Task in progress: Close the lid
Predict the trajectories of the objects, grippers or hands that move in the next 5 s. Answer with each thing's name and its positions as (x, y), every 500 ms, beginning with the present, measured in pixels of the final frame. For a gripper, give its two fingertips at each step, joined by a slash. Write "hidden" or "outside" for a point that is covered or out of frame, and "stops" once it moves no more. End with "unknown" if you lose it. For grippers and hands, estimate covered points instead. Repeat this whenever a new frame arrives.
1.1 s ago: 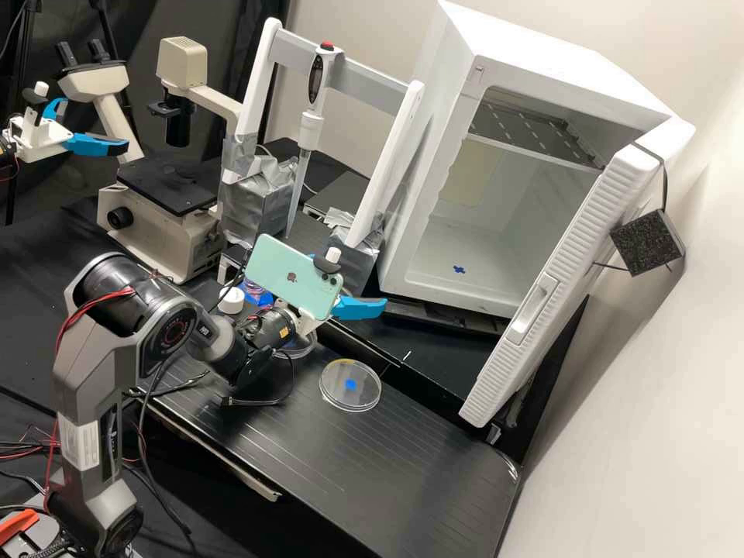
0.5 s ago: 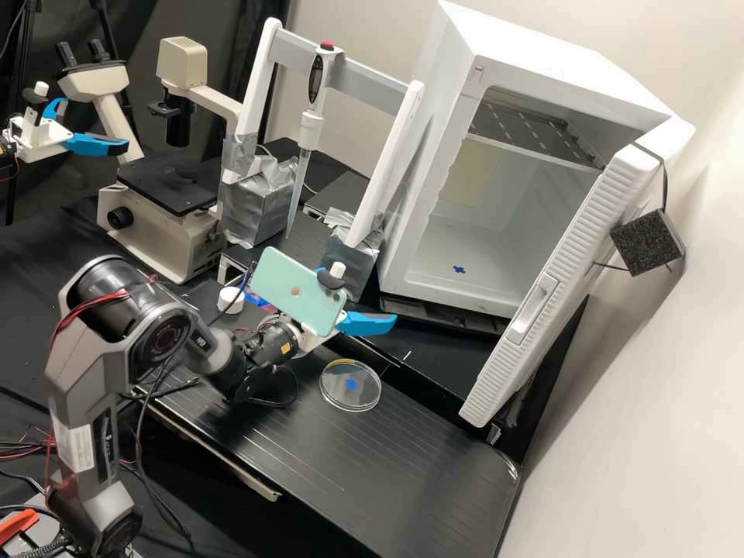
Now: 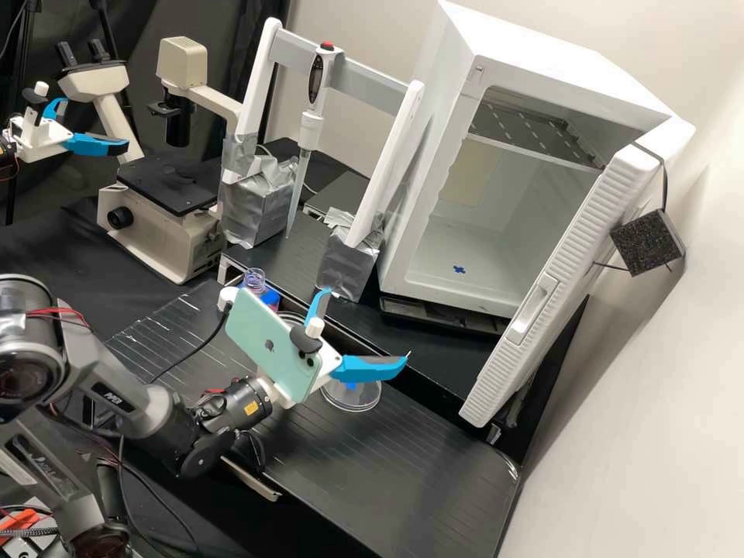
clear petri dish lid: (350, 385) (350, 385) (350, 385) (350, 385) (350, 385) (350, 385) (351, 384) (348, 382) (310, 324) (283, 316) (295, 327)
robot's right gripper: (391, 366)/(324, 301) (383, 412)/(324, 339) (380, 419)/(320, 350) (379, 418)/(318, 353) (376, 400)/(328, 351) (379, 401)/(331, 352) (379, 403)/(332, 353) (377, 401)/(329, 350) (329, 321)/(266, 284) (314, 330)/(257, 294) (329, 337)/(275, 301)

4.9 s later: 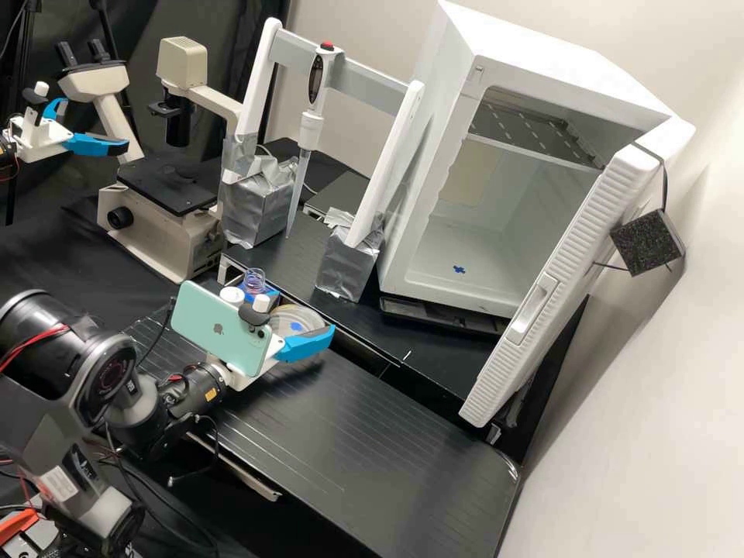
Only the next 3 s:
clear petri dish lid: (295, 327) (294, 328) (287, 325) (283, 333) stops
robot's right gripper: (327, 337)/(273, 301) (325, 334)/(269, 298) (315, 332)/(258, 296) (321, 342)/(263, 307) (320, 349)/(243, 307) (319, 344)/(241, 298) (316, 297)/(234, 246)

